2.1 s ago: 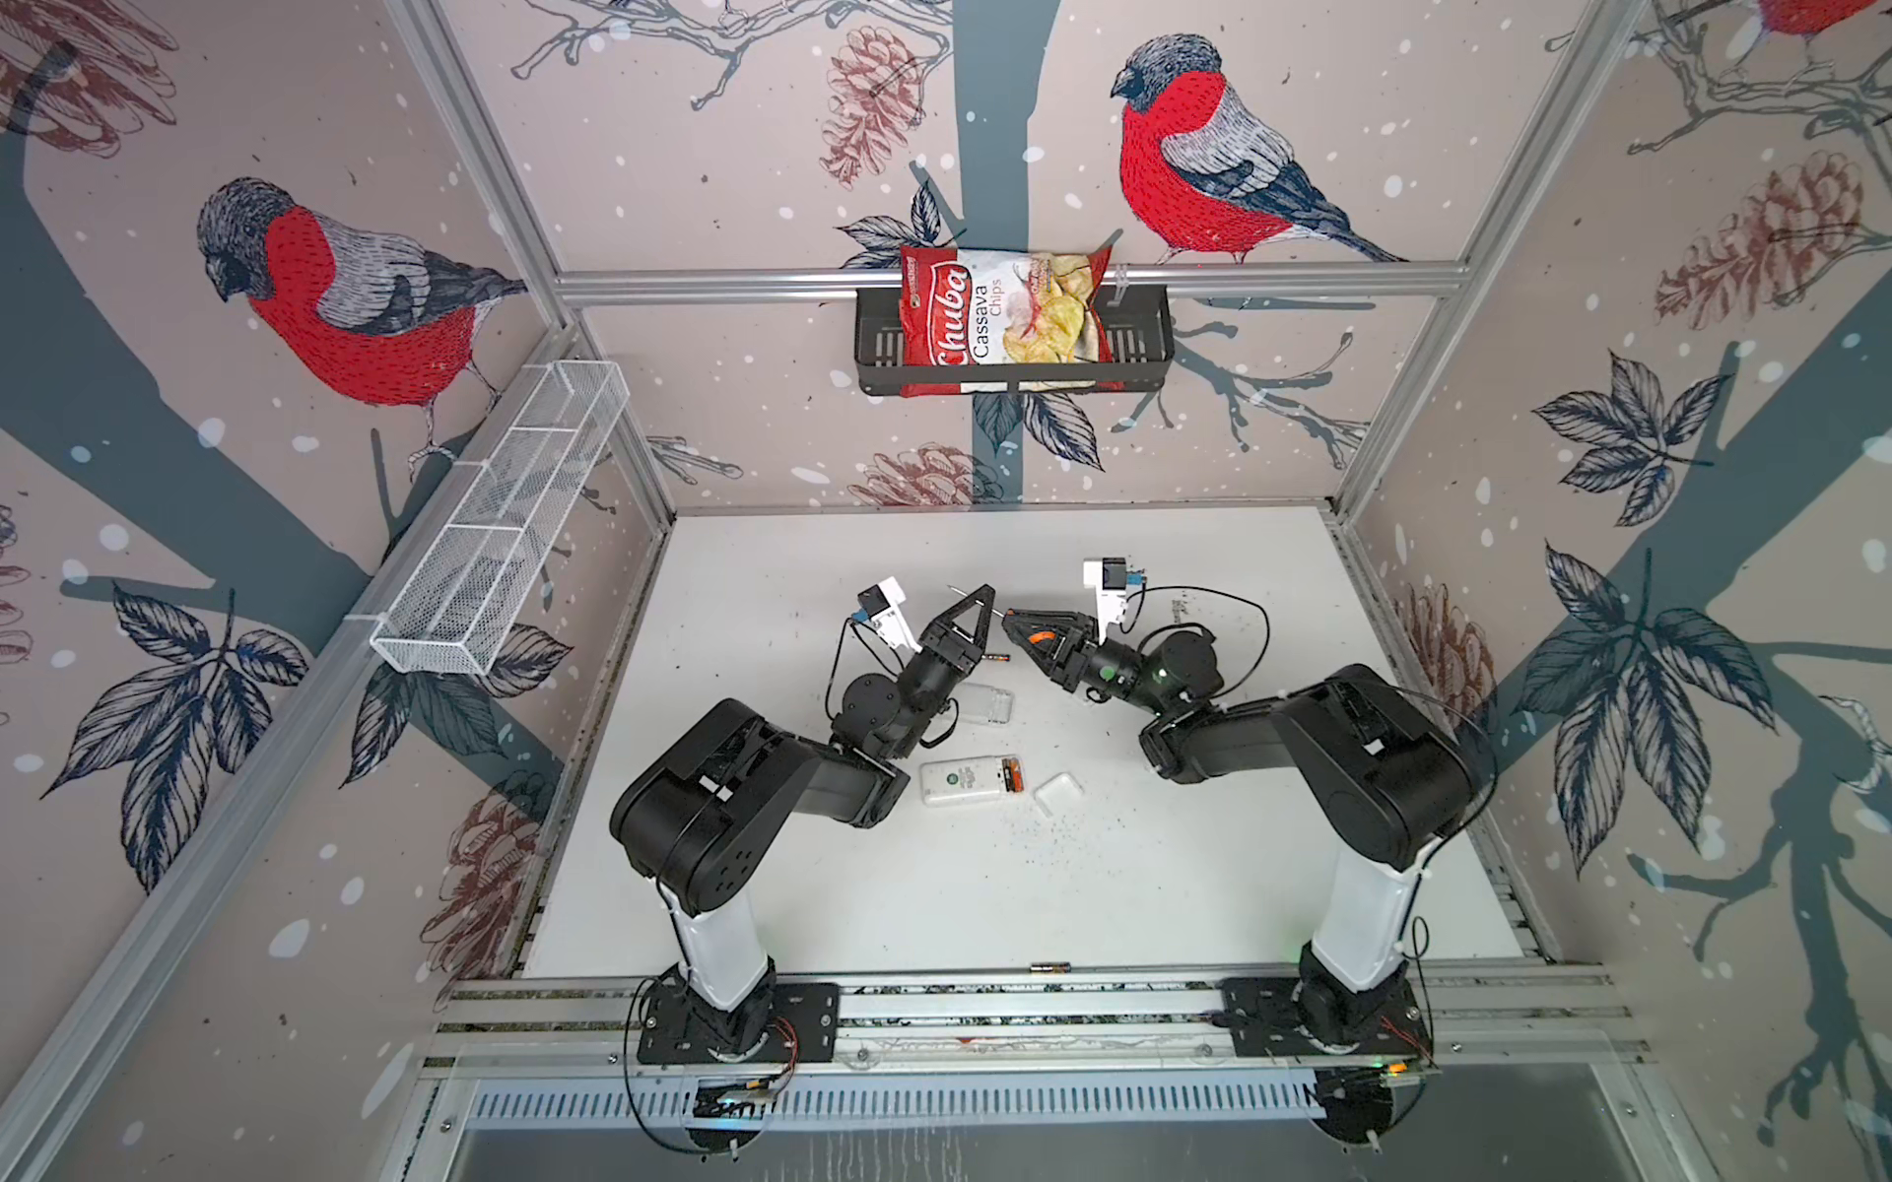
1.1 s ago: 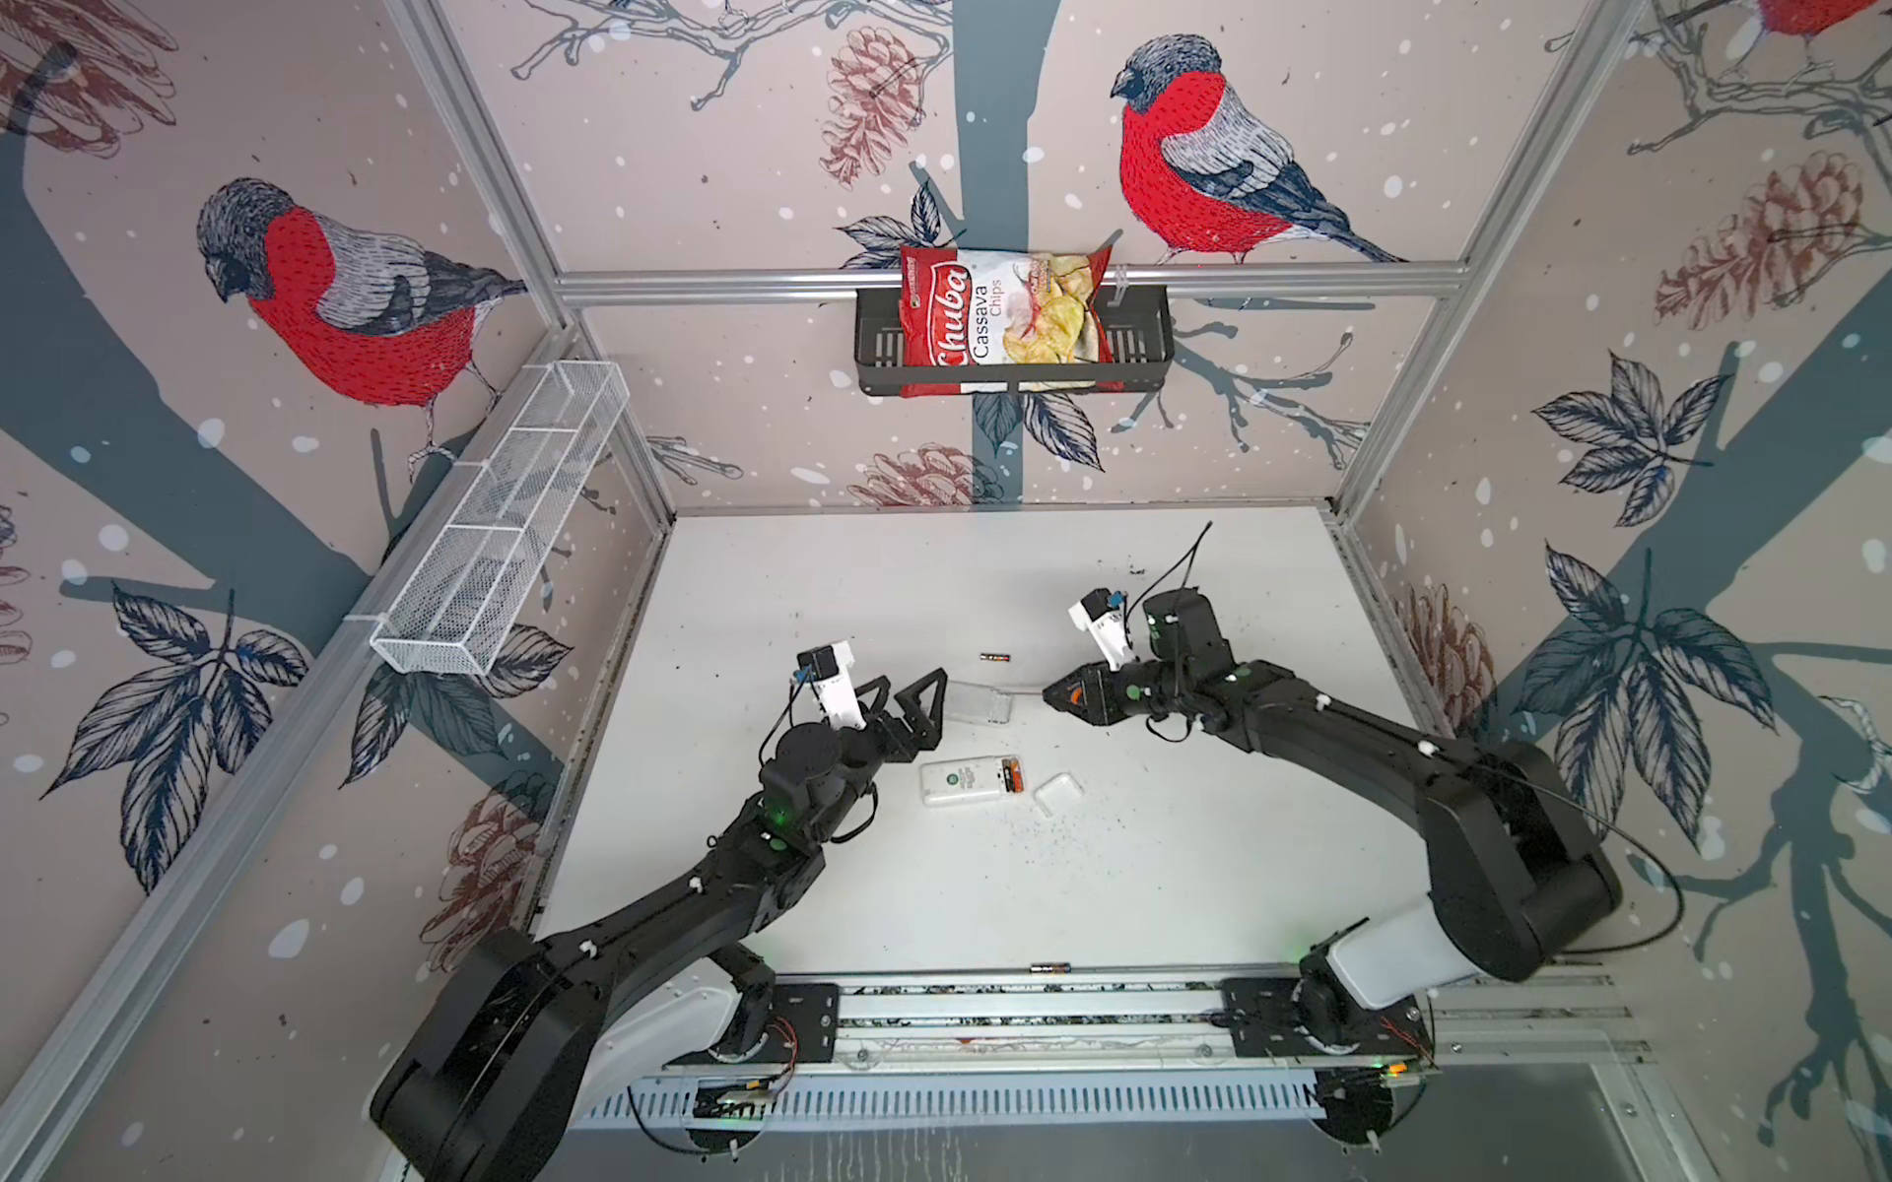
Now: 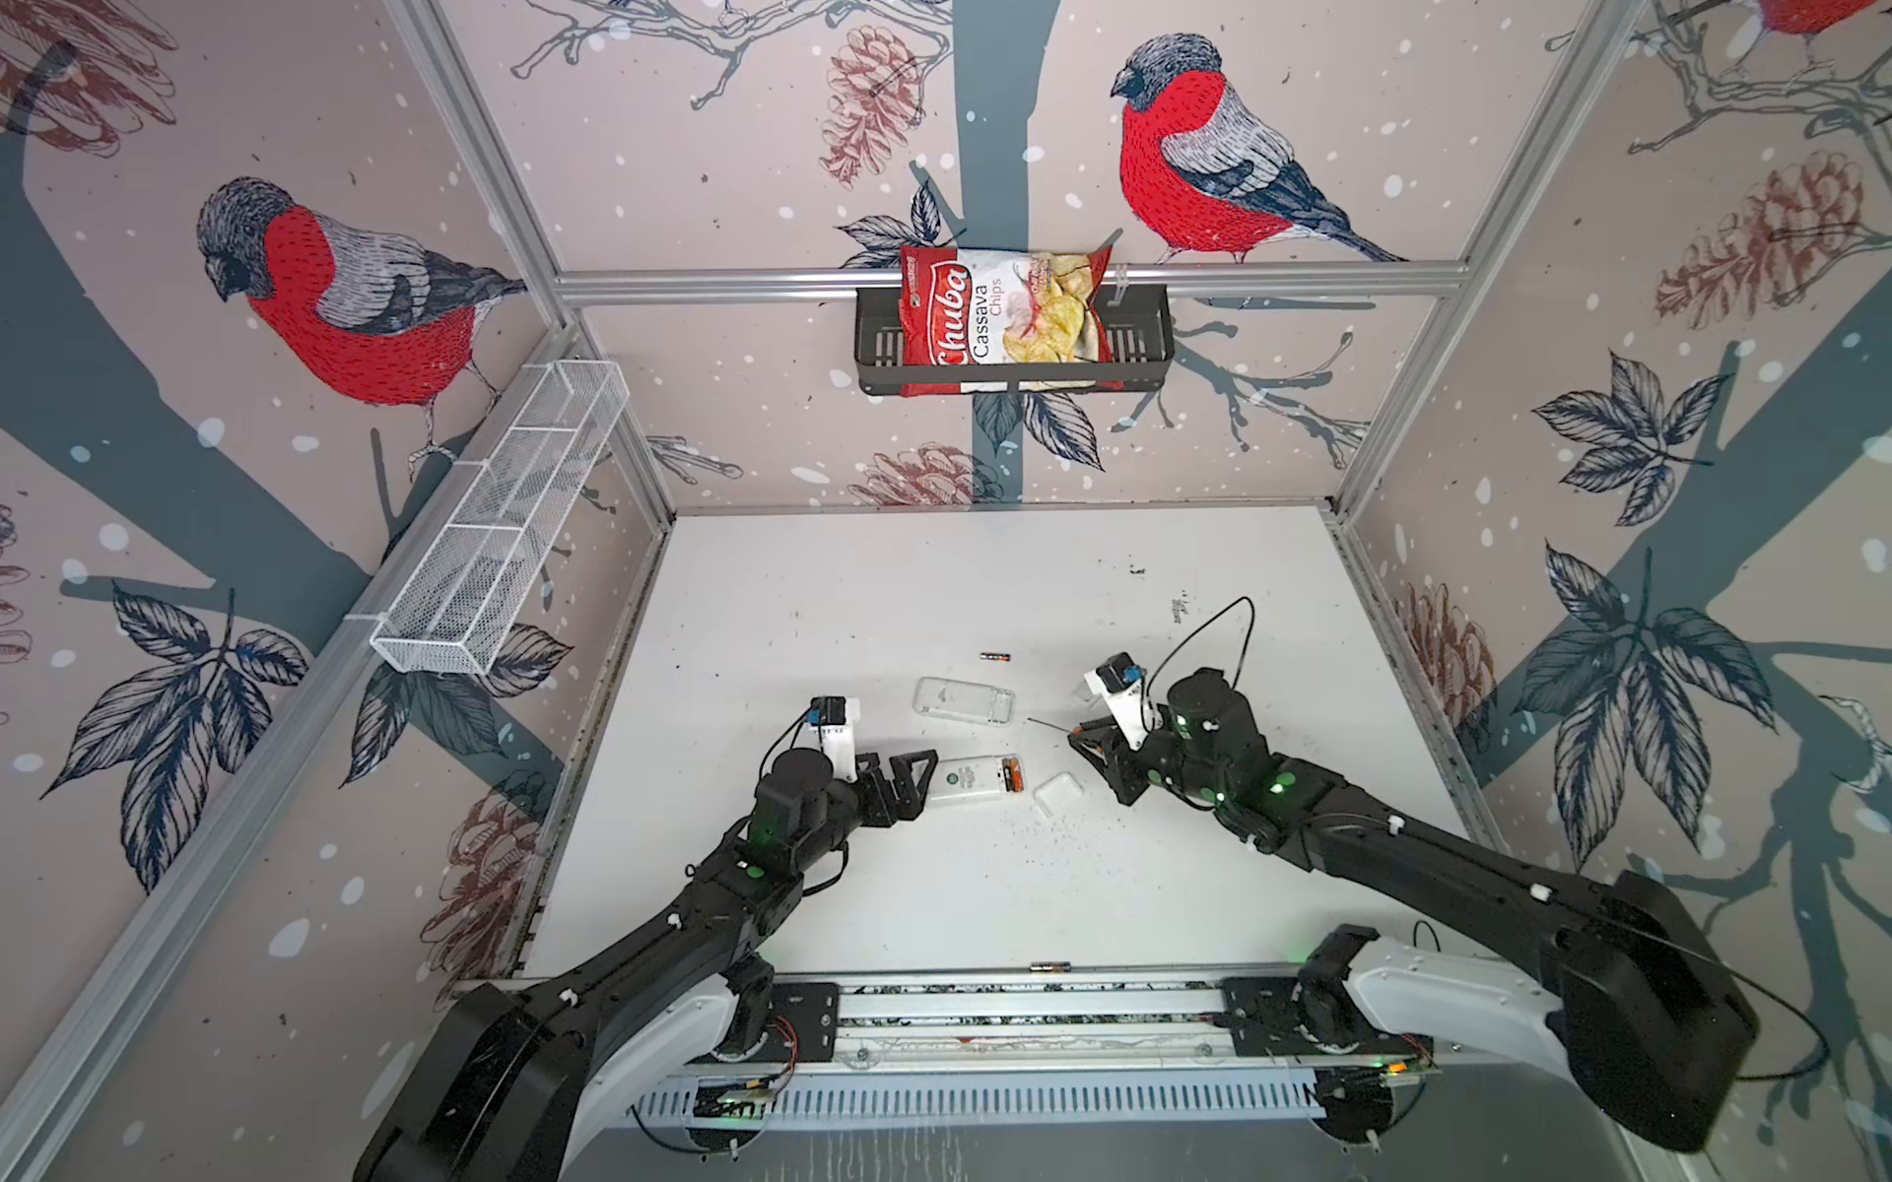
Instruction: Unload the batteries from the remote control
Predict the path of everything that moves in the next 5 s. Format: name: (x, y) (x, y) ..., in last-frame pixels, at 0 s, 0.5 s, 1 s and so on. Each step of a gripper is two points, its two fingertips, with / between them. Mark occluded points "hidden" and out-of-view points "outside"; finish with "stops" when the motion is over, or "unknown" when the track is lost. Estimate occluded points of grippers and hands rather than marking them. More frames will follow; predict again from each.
orange and black screwdriver: (1079, 736) (1076, 748) (1079, 762) (1079, 768) (1079, 773) (1075, 793) (1070, 810) stops
robot's left gripper: (879, 756)/(934, 755) (886, 800)/(945, 805) (891, 800)/(952, 804) (897, 801)/(964, 812) (890, 788)/(959, 794) (865, 770)/(936, 770) (889, 743)/(956, 748) (899, 747)/(965, 755) (911, 751)/(975, 760) stops
robot's right gripper: (1070, 740)/(1081, 730) (1067, 752)/(1078, 742) (1070, 765)/(1081, 757) (1073, 768)/(1083, 759) (1075, 777)/(1085, 769) (1068, 798)/(1079, 789) (1063, 816)/(1073, 807) stops

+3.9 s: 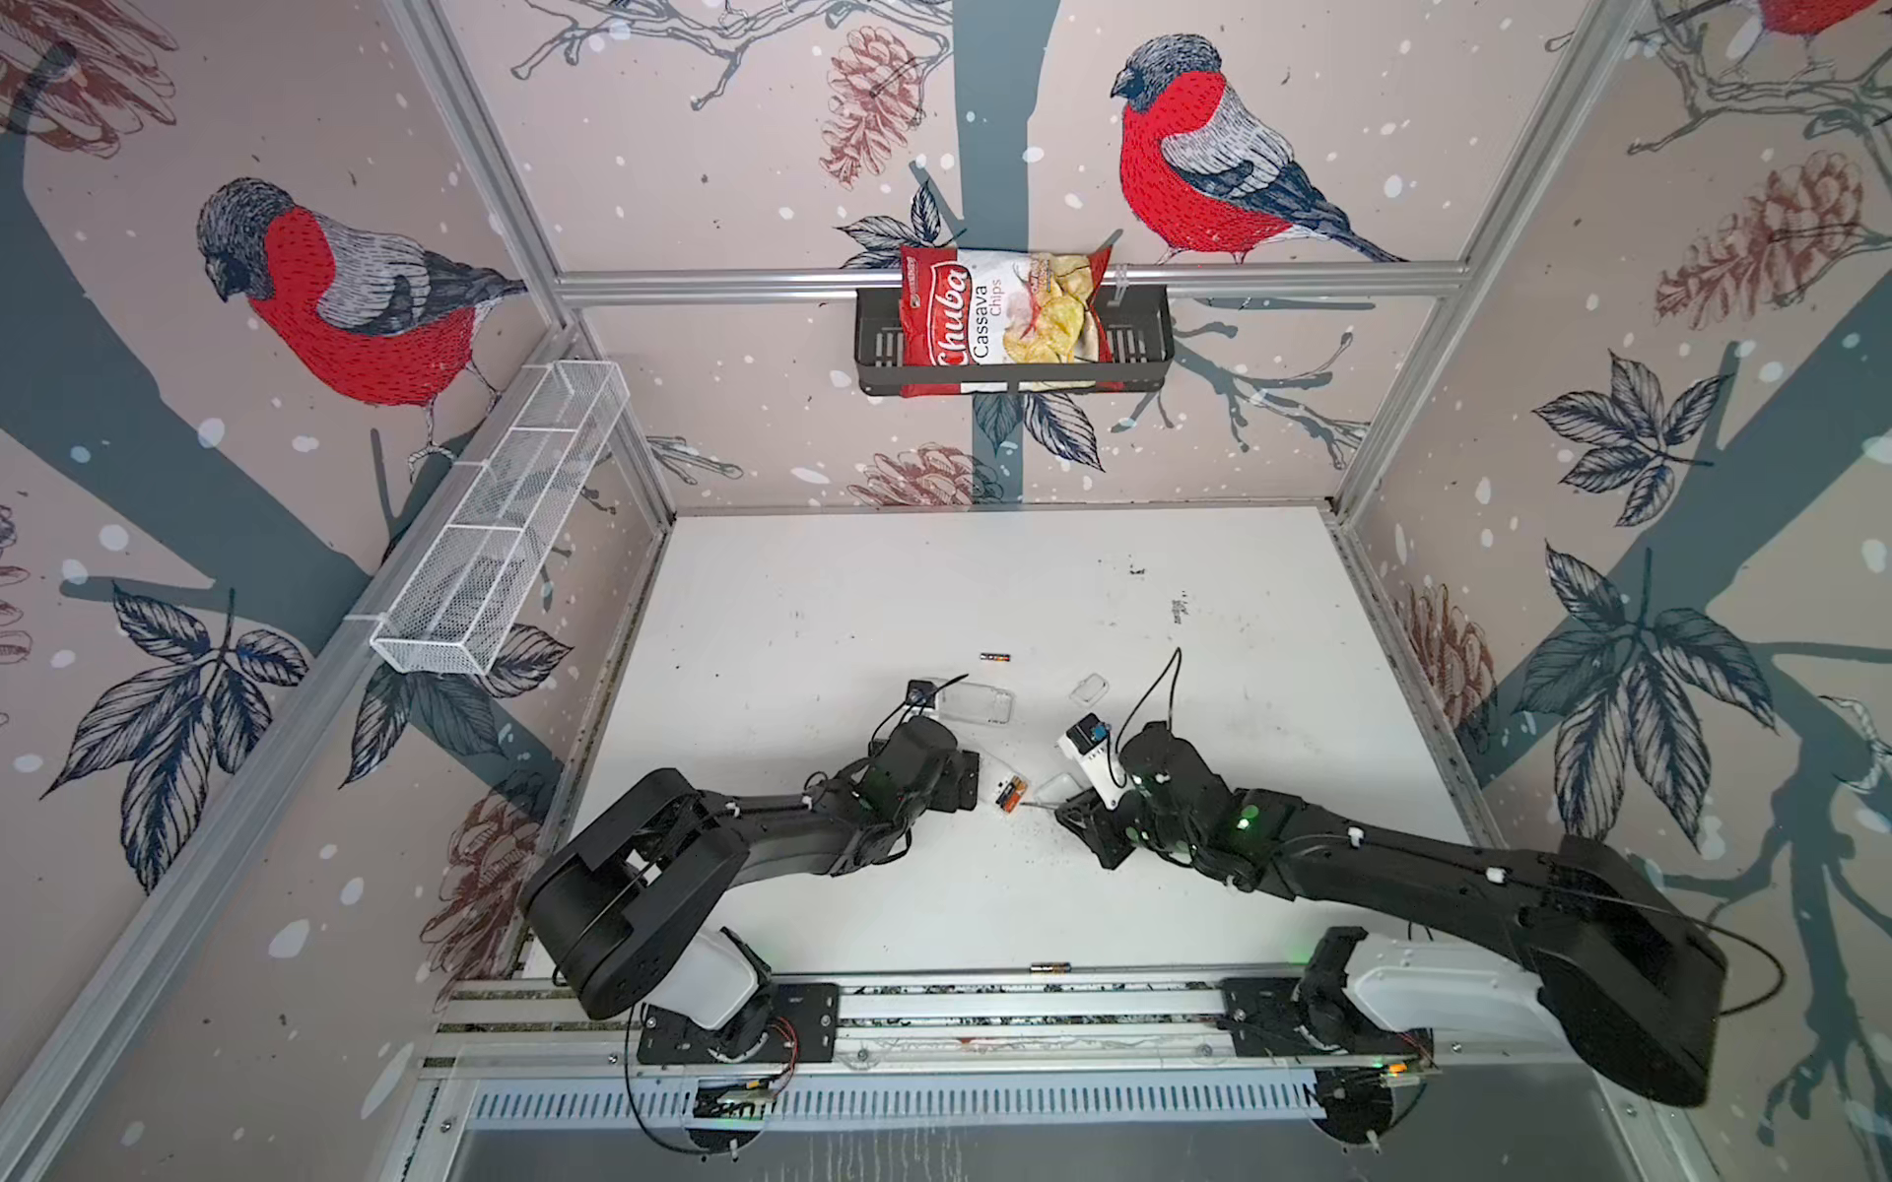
orange and black screwdriver: (1067, 810) (1067, 810) (1067, 810) (1067, 810) (1067, 807) (1067, 807) (1068, 806) (1069, 805) (1070, 799) (1068, 798) (1072, 772)
robot's right gripper: (1057, 816)/(1068, 807) (1056, 812)/(1067, 803) (1055, 813)/(1066, 804) (1054, 816)/(1065, 806) (1056, 811)/(1067, 802) (1058, 812)/(1069, 804) (1057, 811)/(1067, 802) (1056, 810)/(1066, 802) (1064, 801)/(1074, 795) (1059, 801)/(1069, 795) (1060, 773)/(1070, 767)

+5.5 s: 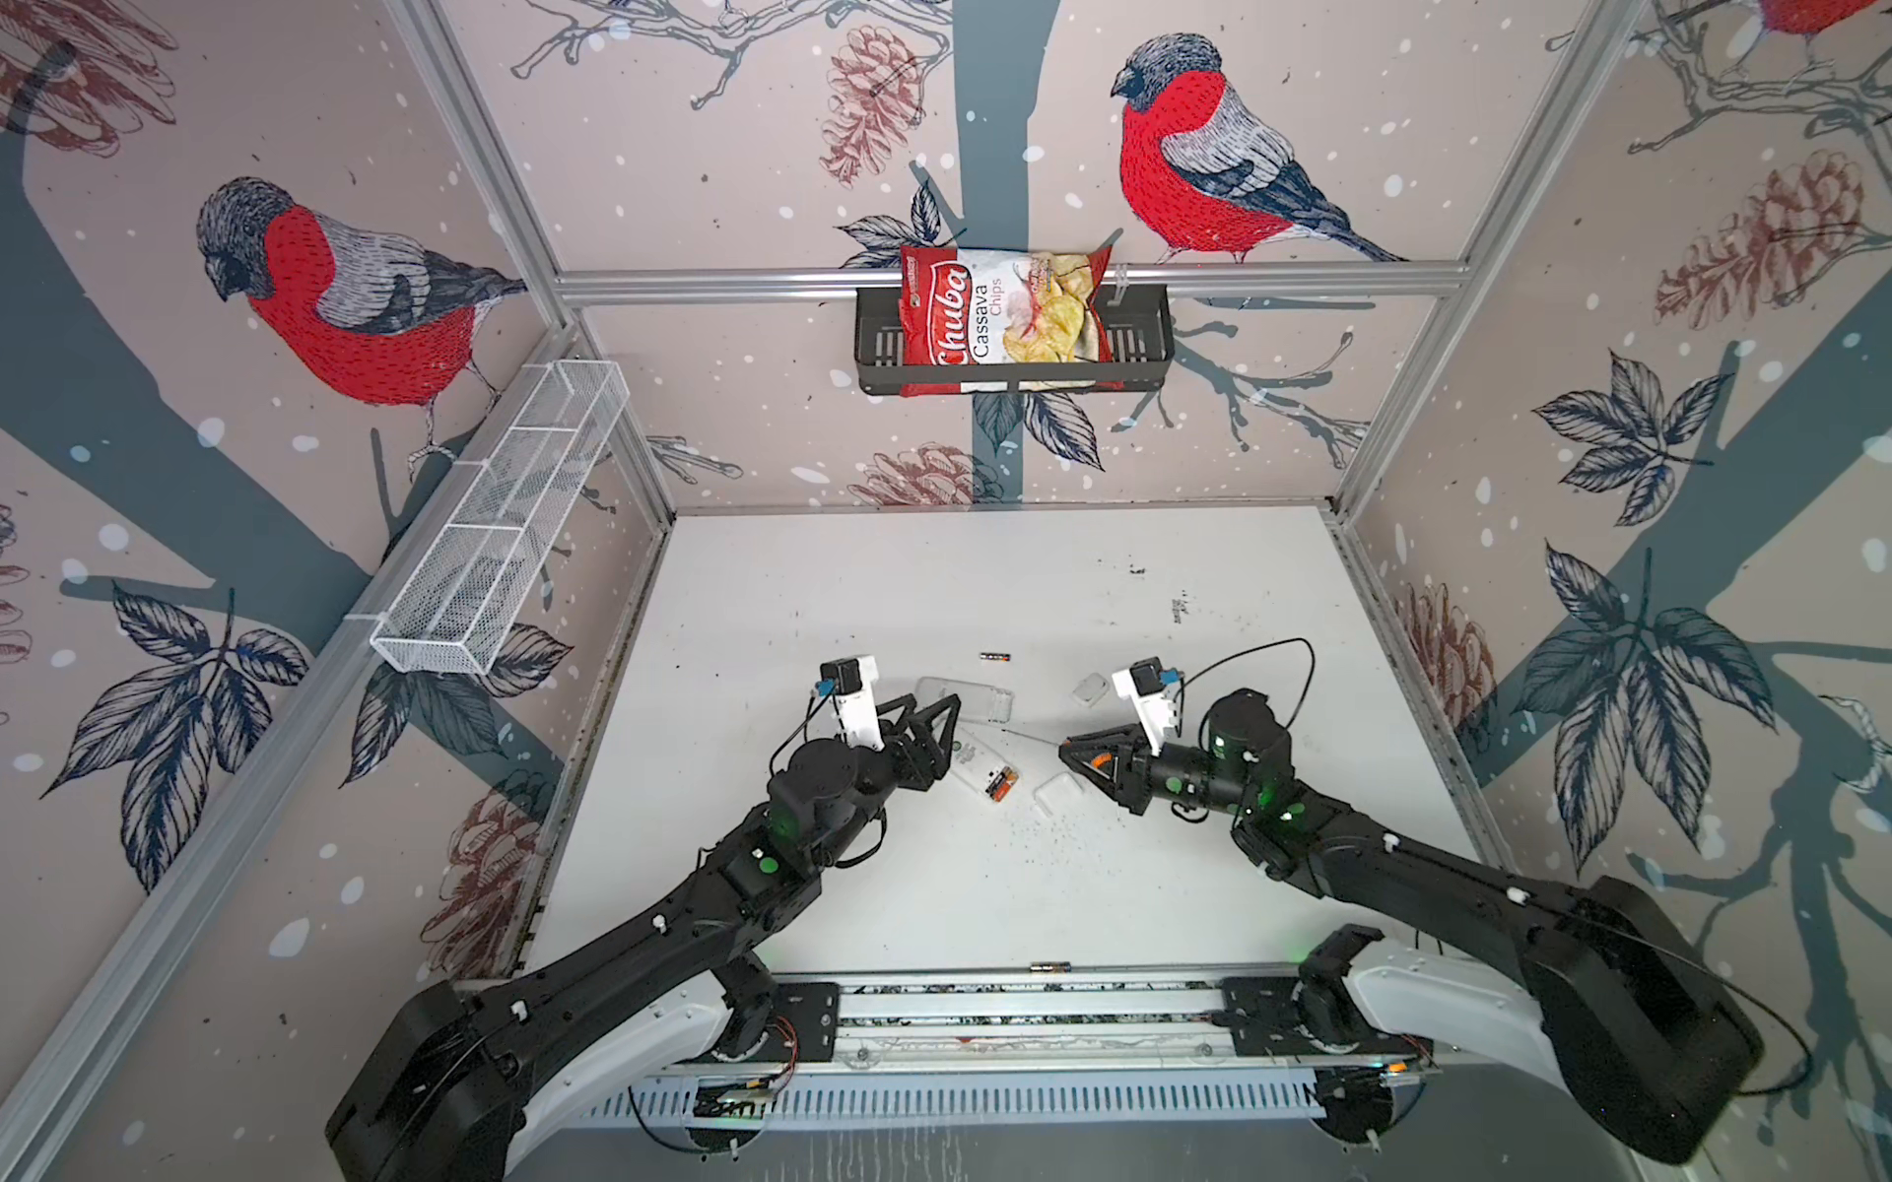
orange and black screwdriver: (1070, 754) (1053, 712) (1038, 691) (1032, 689) (1029, 686) (1029, 683) (1029, 685) (1032, 689) (1035, 690) (1044, 691) (1068, 725)
robot's left gripper: (913, 697)/(955, 699) (934, 682)/(972, 681) (960, 671)/(989, 668) (990, 663)/(1003, 661) (1000, 655)/(1001, 655) (998, 654)/(999, 654) (1003, 657)/(1004, 658) (1002, 665)/(1003, 665) (1002, 666)/(1003, 667) (996, 666)/(1013, 678) (925, 655)/(967, 673)
robot's right gripper: (1061, 752)/(1068, 746) (1036, 709)/(1040, 701) (1016, 683)/(1019, 675) (1012, 685)/(1013, 676) (1011, 681)/(1011, 671) (1014, 687)/(1011, 670) (1011, 686)/(1003, 677) (1013, 685)/(1008, 682) (1015, 683)/(1011, 680) (1024, 684)/(1021, 681) (1061, 722)/(1065, 716)

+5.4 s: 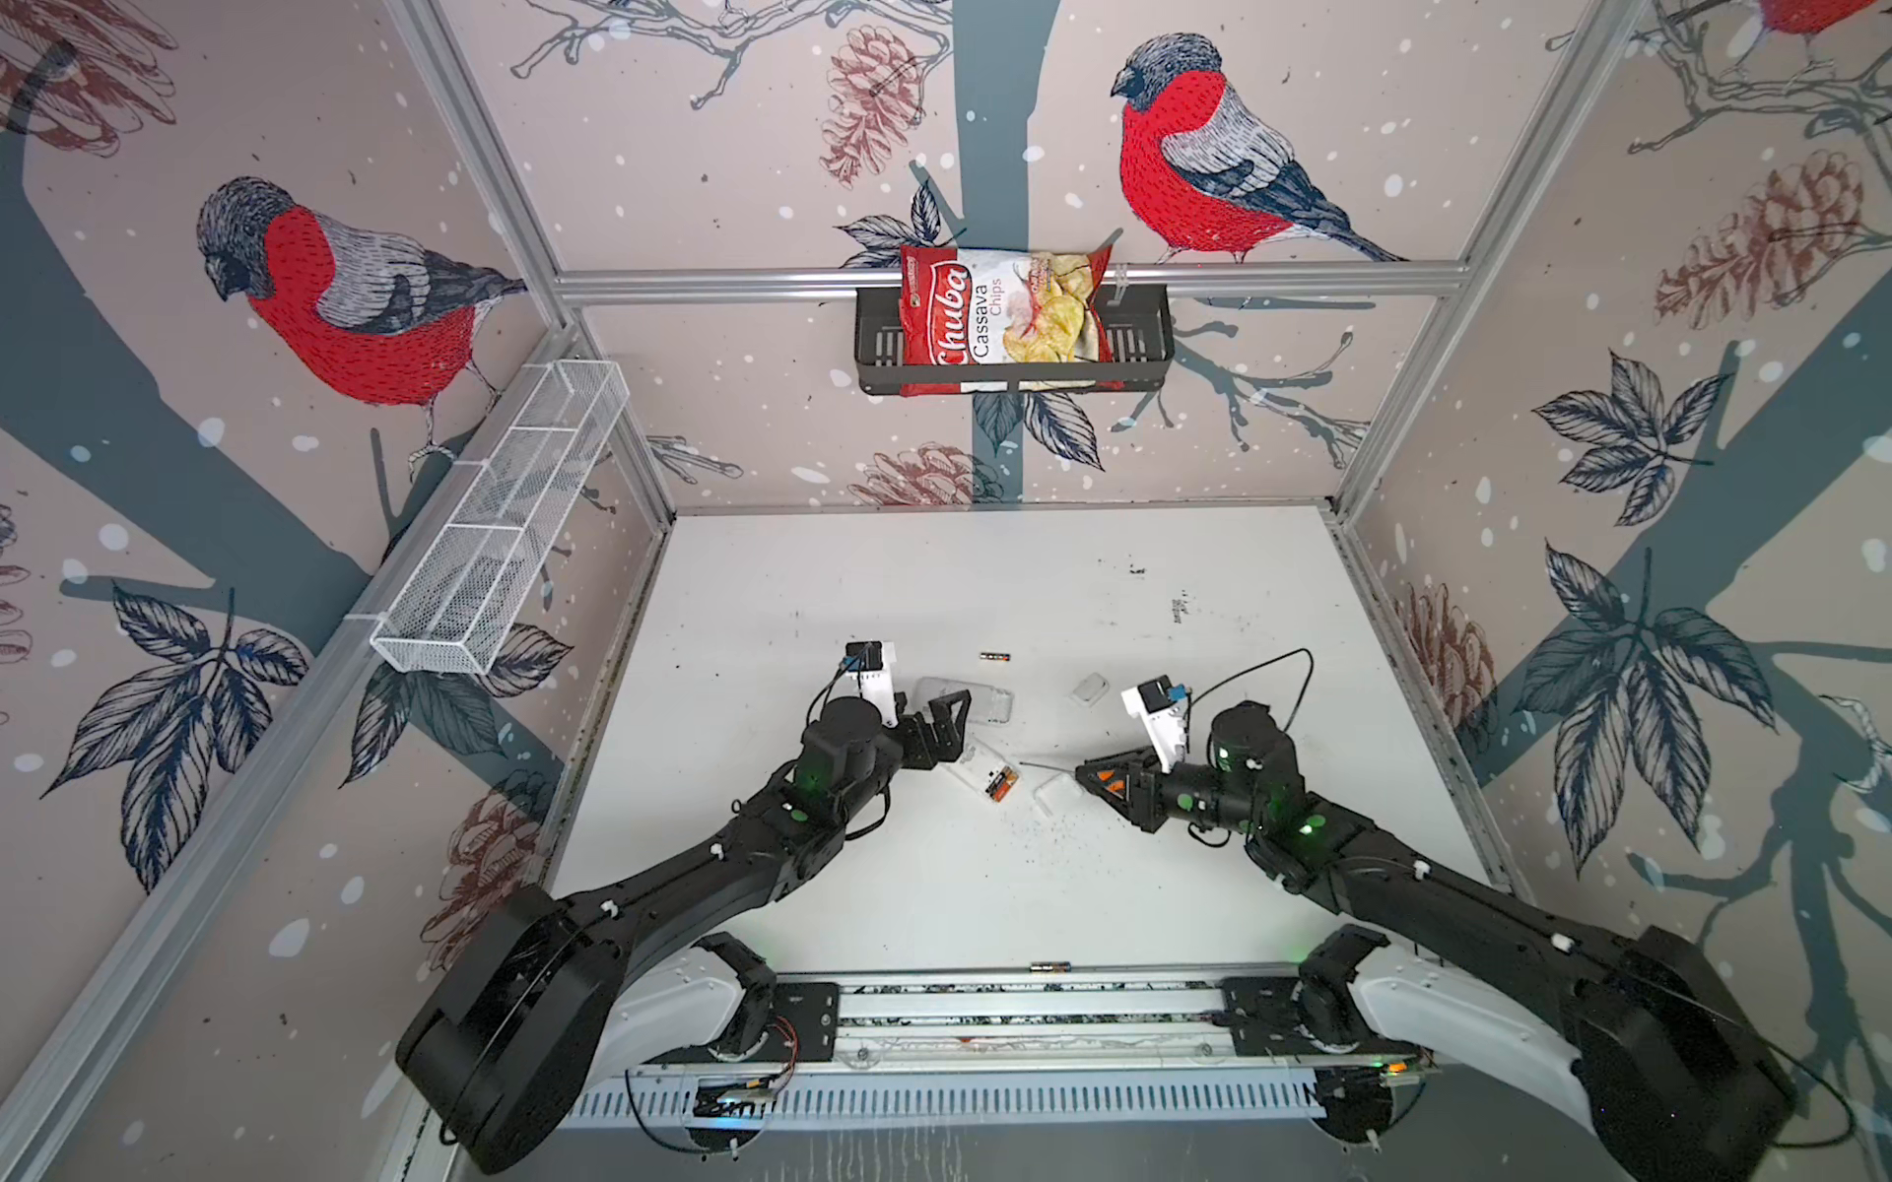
robot's left gripper: (906, 694)/(967, 694) (920, 715)/(975, 717) (919, 741)/(976, 746) (923, 739)/(978, 744) (932, 740)/(973, 744) (933, 741)/(970, 744) (935, 741)/(971, 744) (937, 739)/(970, 742) (939, 739)/(966, 741) (946, 744)/(970, 746) (917, 732)/(979, 734)
robot's right gripper: (1077, 774)/(1085, 768) (1064, 785)/(1074, 780) (1053, 791)/(1063, 785) (1049, 797)/(1059, 791) (1046, 789)/(1056, 783) (1054, 785)/(1064, 780) (1056, 785)/(1066, 780) (1055, 791)/(1065, 786) (1056, 802)/(1066, 796) (1057, 811)/(1067, 805) (1069, 766)/(1078, 761)

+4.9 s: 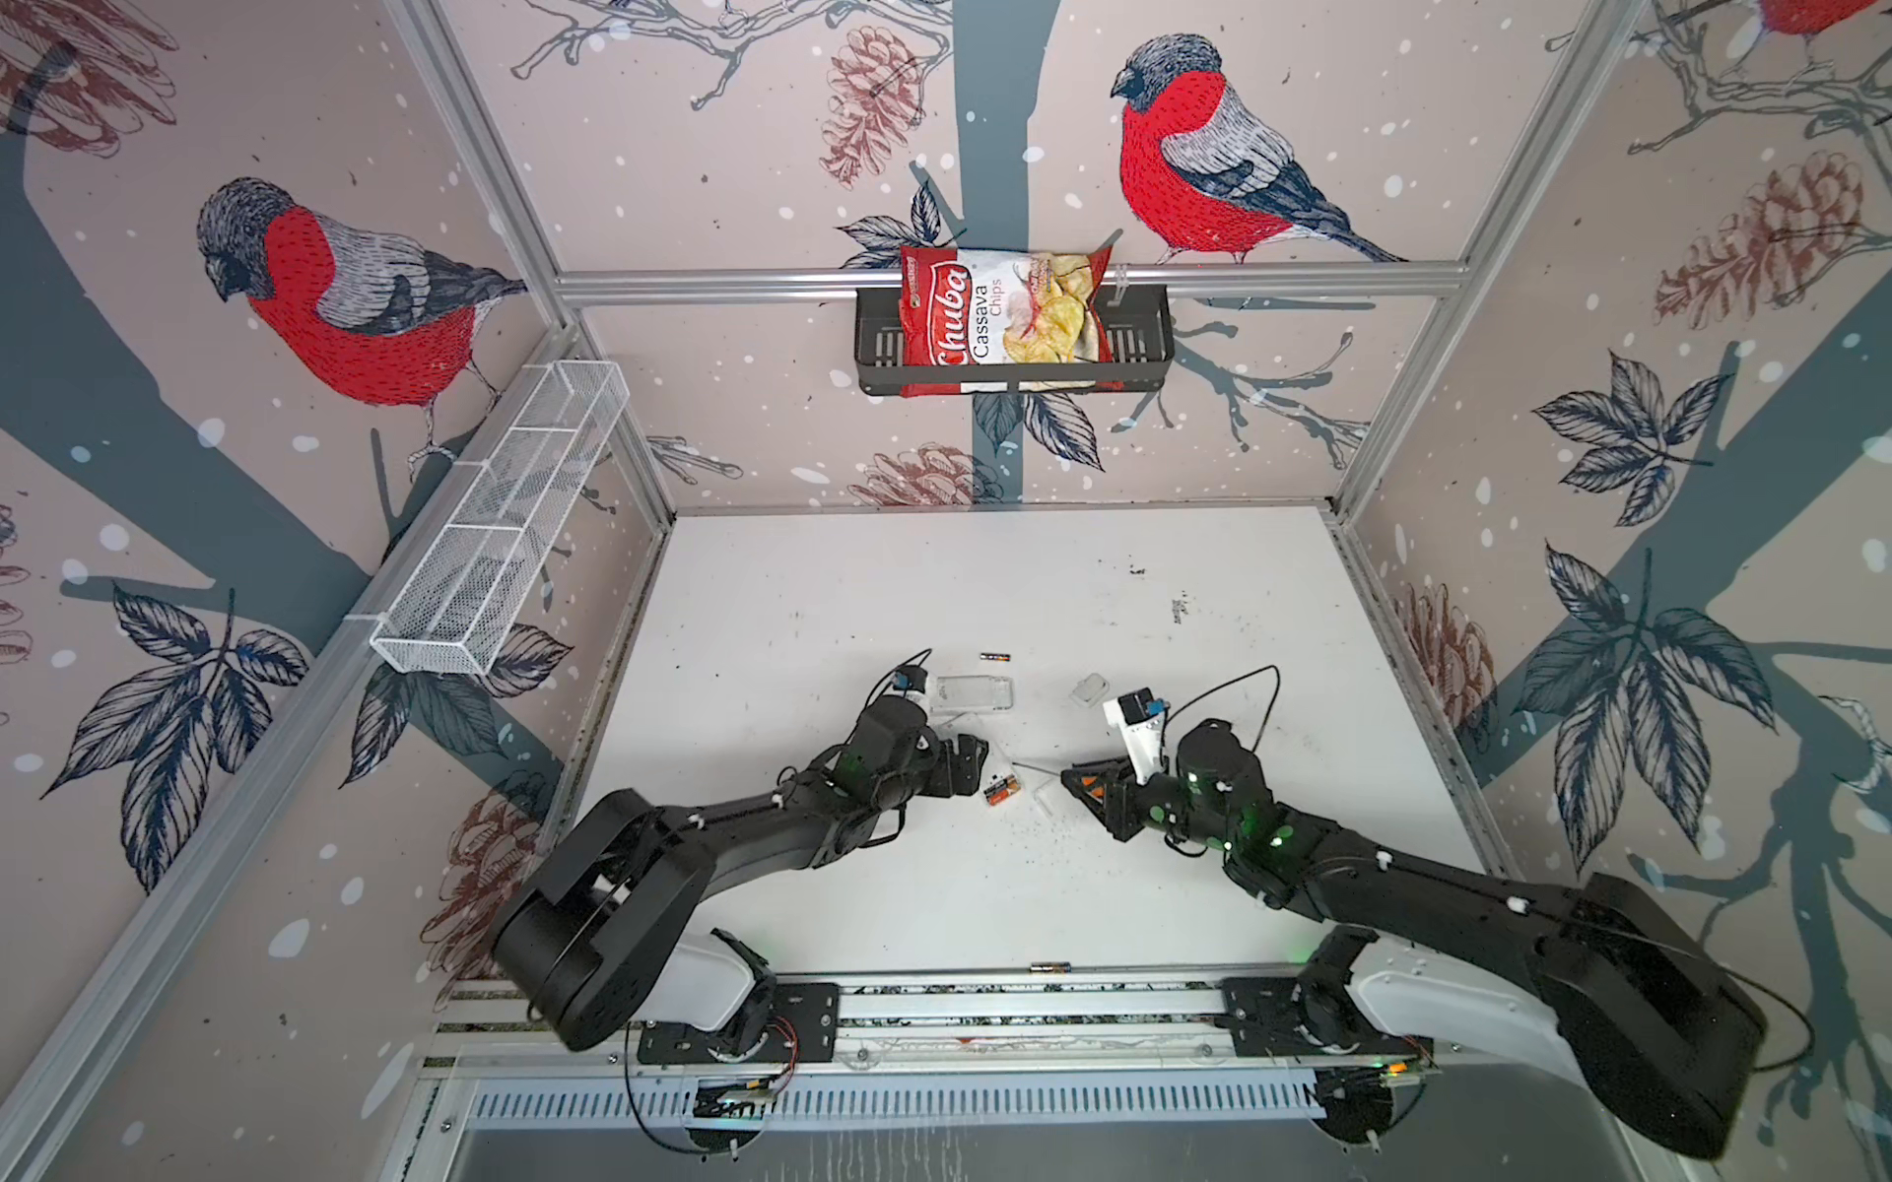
orange and black screwdriver: (1070, 777) (1088, 736) (1095, 736) (1103, 736) (1123, 752) (1121, 771) (1106, 780) (1083, 777) stops
robot's left gripper: (925, 743)/(985, 747) (887, 712)/(933, 709) (886, 700)/(931, 694) (928, 676)/(969, 677) (963, 702)/(998, 711) (945, 726)/(978, 735) stops
robot's right gripper: (1063, 778)/(1072, 773) (1086, 734)/(1092, 729) (1080, 733)/(1083, 722) (1102, 731)/(1107, 729) (1123, 745)/(1128, 749) (1121, 765)/(1128, 769) (1105, 774)/(1113, 778) (1074, 775)/(1083, 779) stops

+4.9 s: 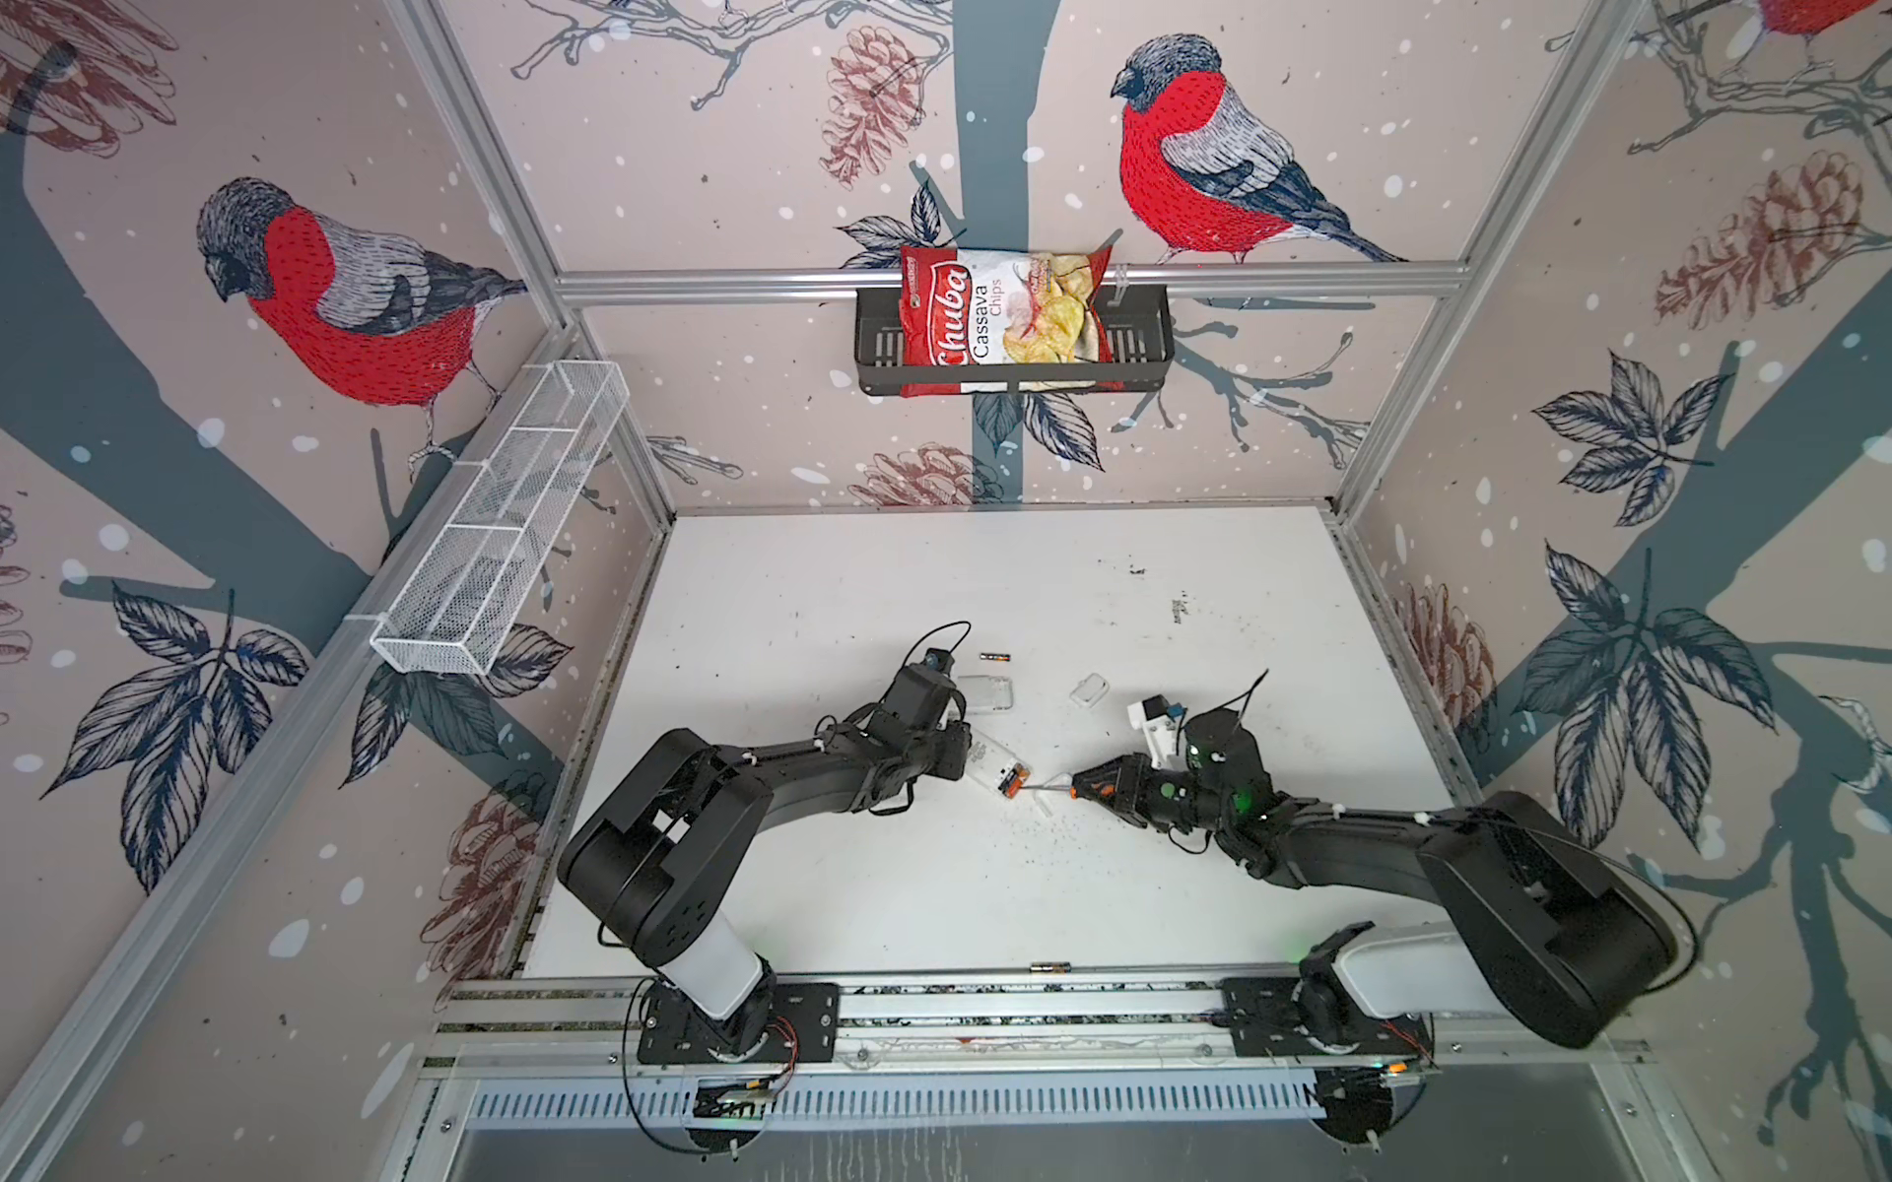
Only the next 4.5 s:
orange battery: (1017, 783) (1017, 783) (1017, 783) (1014, 780) (970, 823) stops
robot's right gripper: (1075, 781)/(1082, 786) (1072, 782)/(1078, 787) (1064, 779)/(1070, 785) (1059, 770)/(1065, 776) (1063, 759)/(1070, 764) (1075, 750)/(1081, 755) stops

